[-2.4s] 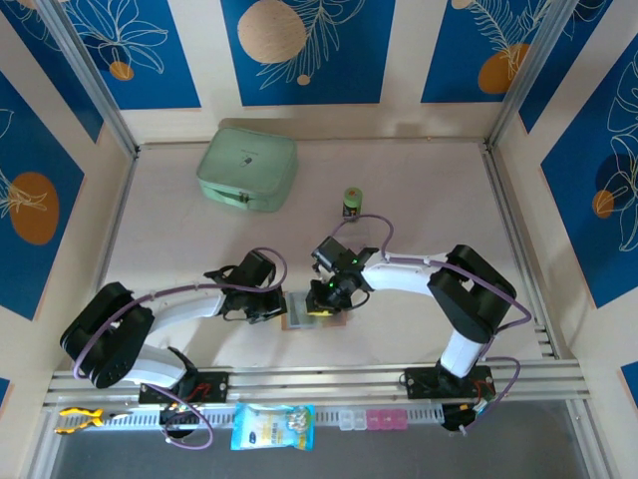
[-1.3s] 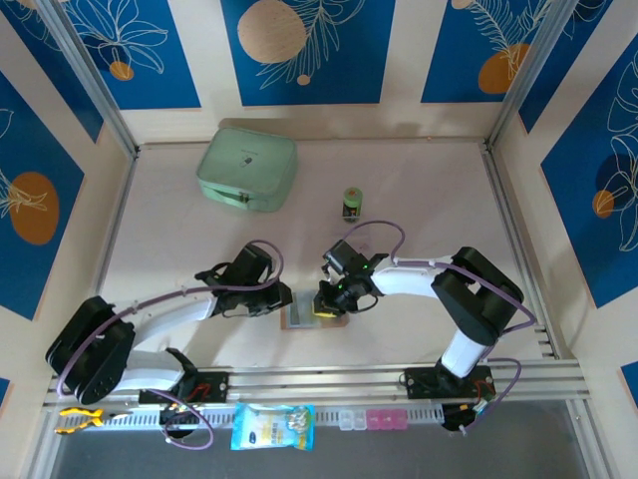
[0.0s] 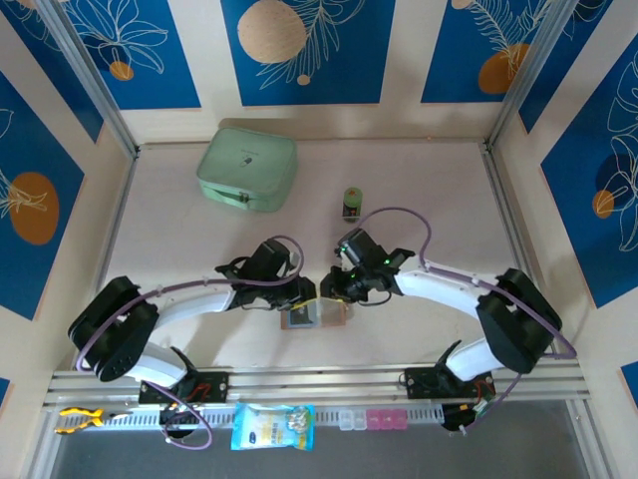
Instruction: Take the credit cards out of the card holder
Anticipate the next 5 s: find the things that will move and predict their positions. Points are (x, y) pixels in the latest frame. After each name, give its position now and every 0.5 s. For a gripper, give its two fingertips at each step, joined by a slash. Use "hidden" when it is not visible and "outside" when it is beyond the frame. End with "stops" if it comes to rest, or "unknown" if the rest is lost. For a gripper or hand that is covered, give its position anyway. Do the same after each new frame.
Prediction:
robot's left gripper: (309, 294)/(316, 291) (324, 297)/(339, 292) (320, 290)/(334, 285) (294, 294)/(302, 291) (291, 299)/(293, 298) (290, 301)/(291, 300) (289, 301)/(292, 300) (289, 302)/(291, 301) (289, 302)/(291, 301) (292, 298)/(293, 298) (297, 302)/(298, 302)
robot's right gripper: (328, 285)/(334, 287) (358, 277)/(364, 280) (353, 283)/(359, 285) (328, 285)/(334, 286) (313, 290)/(318, 291) (310, 295)/(315, 296) (311, 295)/(316, 297) (315, 295)/(321, 296) (318, 295)/(323, 295) (320, 289)/(325, 290) (323, 293)/(328, 294)

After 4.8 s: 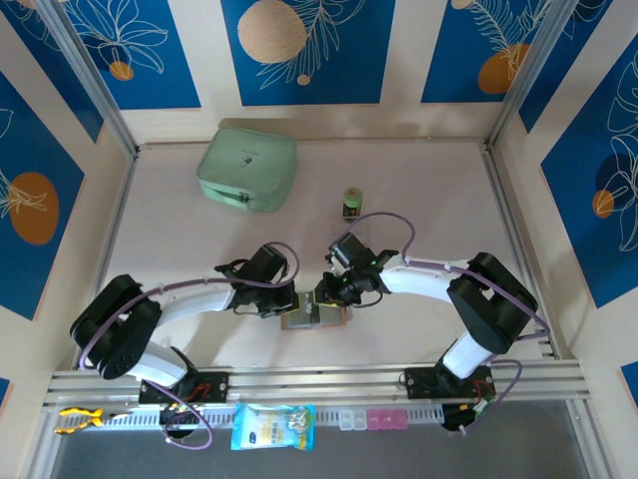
black VIP credit card: (309, 307) (309, 307) (310, 307) (310, 307) (310, 307) (309, 305) (325, 298) (326, 283) (332, 261) (342, 237) (348, 229)
robot's right gripper: (322, 292)/(328, 293) (323, 293)/(328, 295) (323, 294)/(328, 295) (321, 298)/(326, 299) (318, 298)/(323, 300) (320, 295)/(321, 295) (334, 289)/(334, 289) (341, 279)/(341, 279) (342, 254)/(342, 253) (358, 228)/(358, 228) (363, 219)/(363, 219)

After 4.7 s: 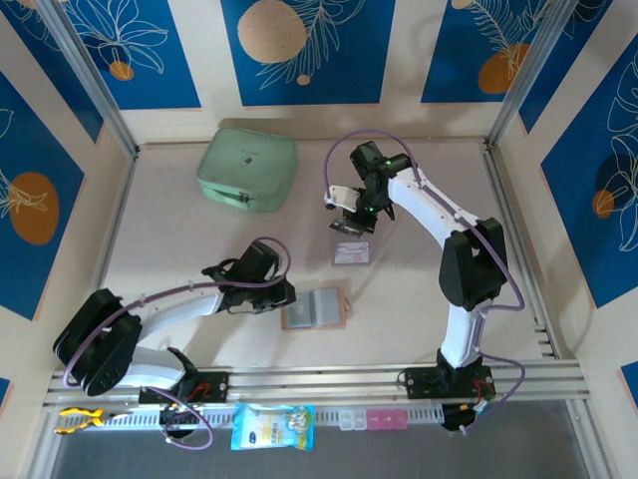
robot's left gripper: (290, 293)/(293, 292) (289, 294)/(293, 293) (289, 293)/(292, 292) (289, 292)/(293, 291) (291, 291)/(294, 290) (297, 278)/(300, 277) (295, 275)/(298, 274) (286, 288)/(288, 287) (280, 297)/(280, 297) (279, 302)/(279, 302) (279, 302)/(279, 302)
robot's right gripper: (361, 220)/(361, 220) (364, 223)/(364, 223) (364, 229)/(366, 220) (364, 220)/(364, 219) (357, 224)/(357, 223) (355, 224)/(355, 224) (345, 228)/(346, 228) (319, 263)/(320, 263) (311, 289)/(317, 290) (307, 295)/(315, 297) (305, 298)/(312, 300)

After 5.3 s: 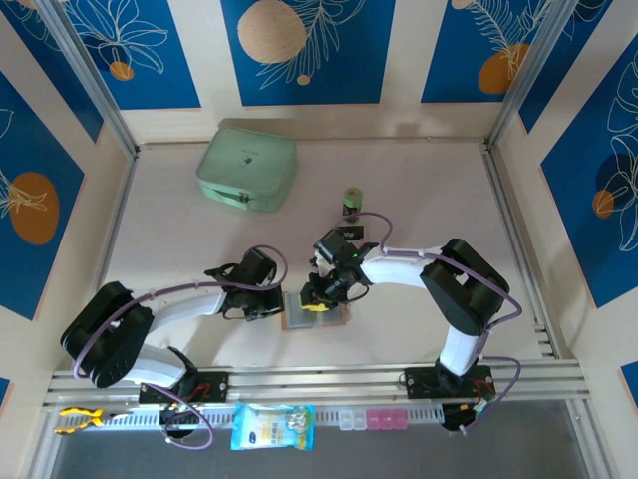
robot's left gripper: (279, 302)/(279, 302) (279, 303)/(279, 303) (279, 297)/(281, 296) (288, 293)/(295, 290) (291, 300)/(298, 297) (297, 300)/(302, 298) (309, 292)/(316, 290) (321, 297)/(334, 292) (319, 294)/(333, 290) (292, 292)/(306, 287) (283, 301)/(291, 298)
robot's right gripper: (308, 299)/(315, 300) (311, 298)/(318, 299) (314, 300)/(320, 301) (316, 301)/(320, 302) (315, 300)/(319, 302) (316, 299)/(321, 301) (329, 281)/(335, 284) (344, 281)/(350, 284) (343, 282)/(350, 285) (326, 287)/(333, 289) (314, 290)/(321, 292)

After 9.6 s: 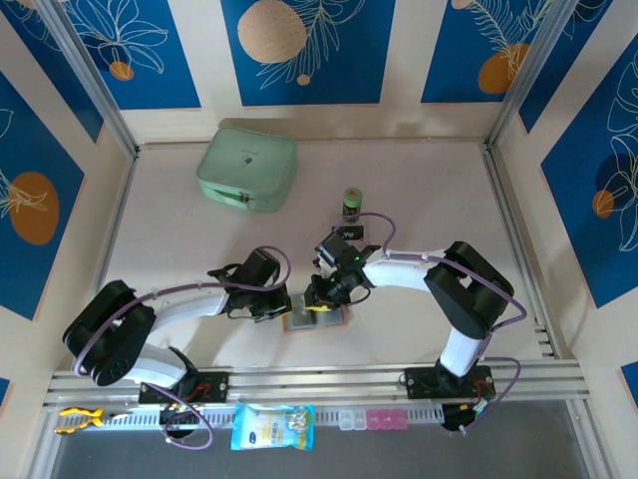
black VIP credit card: (306, 309) (307, 309) (308, 309) (308, 309) (308, 309) (308, 309) (307, 309) (307, 308) (312, 305) (320, 306) (322, 305)
robot's right gripper: (312, 298)/(319, 299) (315, 298)/(321, 299) (314, 293)/(320, 294) (320, 295)/(327, 297) (317, 296)/(324, 297) (319, 297)/(325, 299) (316, 298)/(322, 299) (318, 298)/(321, 299) (325, 294)/(327, 294) (335, 294)/(337, 295) (336, 292)/(337, 292)

